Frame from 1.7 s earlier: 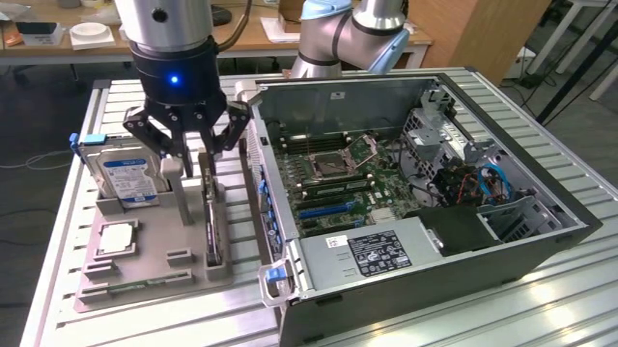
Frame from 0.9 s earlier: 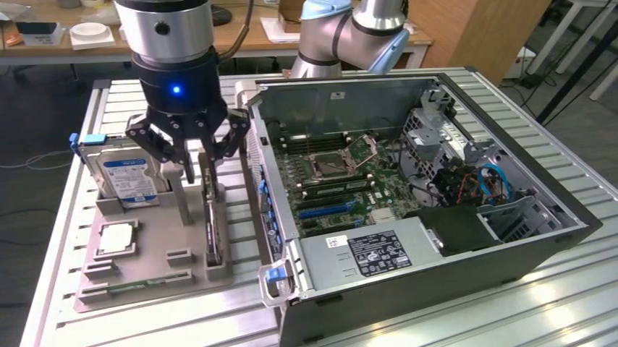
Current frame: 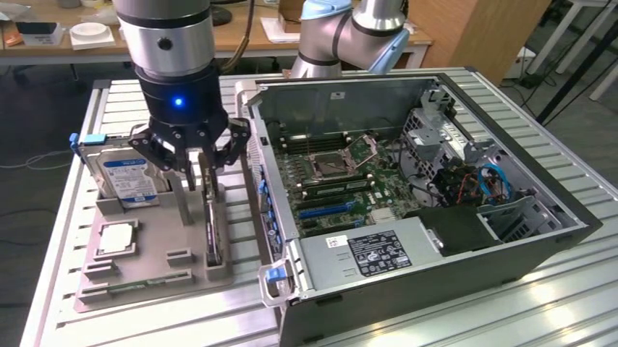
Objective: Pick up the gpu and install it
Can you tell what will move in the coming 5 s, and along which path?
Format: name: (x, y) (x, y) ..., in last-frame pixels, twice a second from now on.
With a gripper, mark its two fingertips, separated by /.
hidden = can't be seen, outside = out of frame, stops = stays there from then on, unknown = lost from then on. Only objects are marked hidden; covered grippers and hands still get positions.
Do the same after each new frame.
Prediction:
gripper: (215, 183)/(195, 185) (216, 187)/(196, 189) (216, 190)/(196, 192) (217, 194)/(197, 196) (217, 197)/(198, 199) (218, 200)/(199, 202) (219, 204)/(200, 206) (219, 206)/(200, 209) stops

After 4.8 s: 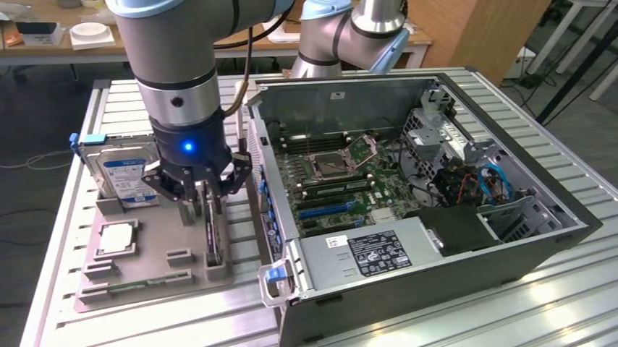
gripper: (219, 210)/(201, 212) (219, 210)/(201, 212) (222, 209)/(198, 212) (222, 211)/(199, 214) (222, 213)/(199, 216) (222, 215)/(199, 218) (223, 217)/(200, 221) (223, 220)/(200, 223) stops

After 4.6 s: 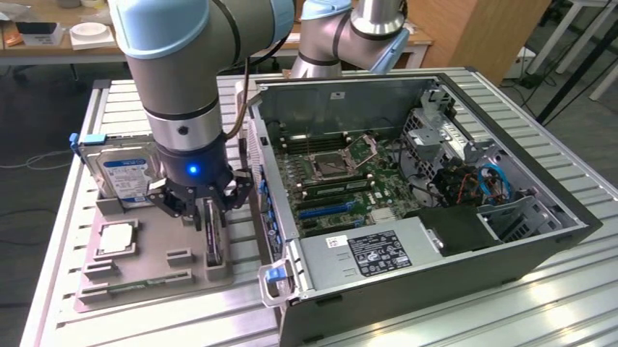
gripper: (224, 223)/(201, 226) (224, 223)/(201, 226) (221, 224)/(204, 226) (220, 224)/(204, 226) (218, 224)/(207, 226) (218, 224)/(207, 226) (218, 224)/(207, 226) (218, 223)/(207, 225) (217, 220)/(206, 222) (217, 216)/(205, 218) (216, 211)/(204, 212)

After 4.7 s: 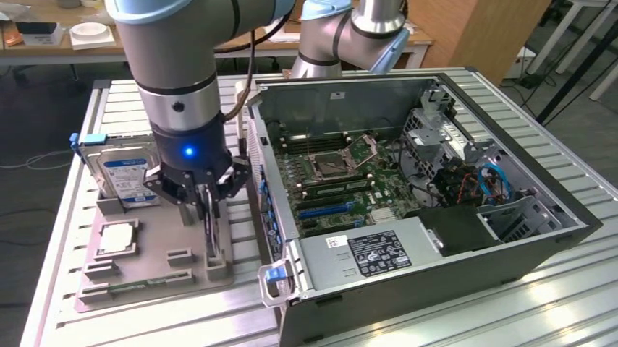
graphics card: (208, 207) (206, 202) (205, 198) (203, 192) (201, 186) (199, 181) (198, 176) (196, 171) (195, 166) (194, 161) (193, 155)
gripper: (216, 214)/(205, 216) (215, 208)/(204, 210) (214, 203)/(202, 204) (211, 197)/(199, 198) (209, 191)/(196, 192) (208, 185)/(195, 186) (207, 179)/(193, 181) (205, 173)/(192, 175) (204, 168)/(191, 169) (203, 163)/(189, 164) (202, 157)/(188, 158)

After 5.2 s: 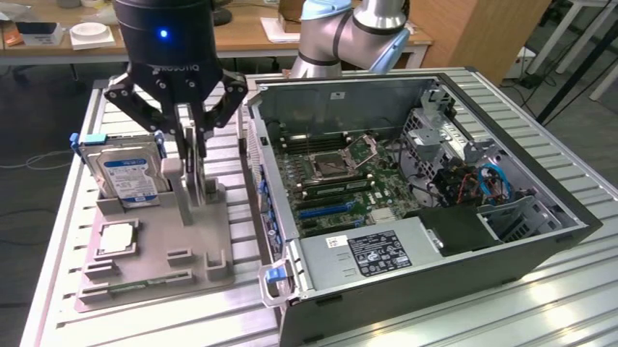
graphics card: (192, 152) (191, 147) (190, 141) (189, 139) (189, 139) (195, 138) (202, 137) (210, 137) (218, 136) (227, 135) (237, 134)
gripper: (202, 154)/(187, 155) (201, 147)/(186, 148) (200, 141)/(184, 142) (199, 138)/(184, 139) (199, 138)/(184, 139) (201, 137)/(186, 138) (208, 137)/(192, 138) (217, 136)/(202, 137) (226, 135)/(211, 136) (234, 134)/(219, 135) (242, 133)/(227, 134)

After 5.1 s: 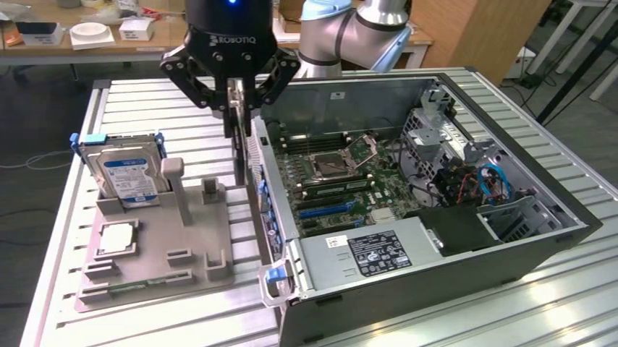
graphics card: (238, 134) (246, 133) (254, 132) (262, 132) (271, 131) (282, 130) (291, 130) (300, 129) (310, 128) (320, 128) (330, 128)
gripper: (243, 133)/(229, 134) (252, 132)/(238, 133) (260, 132)/(246, 133) (268, 131)/(255, 132) (277, 130)/(263, 131) (285, 129)/(272, 130) (294, 128)/(281, 129) (303, 128)/(290, 128) (312, 127)/(300, 127) (322, 126)/(310, 126) (332, 125)/(320, 125)

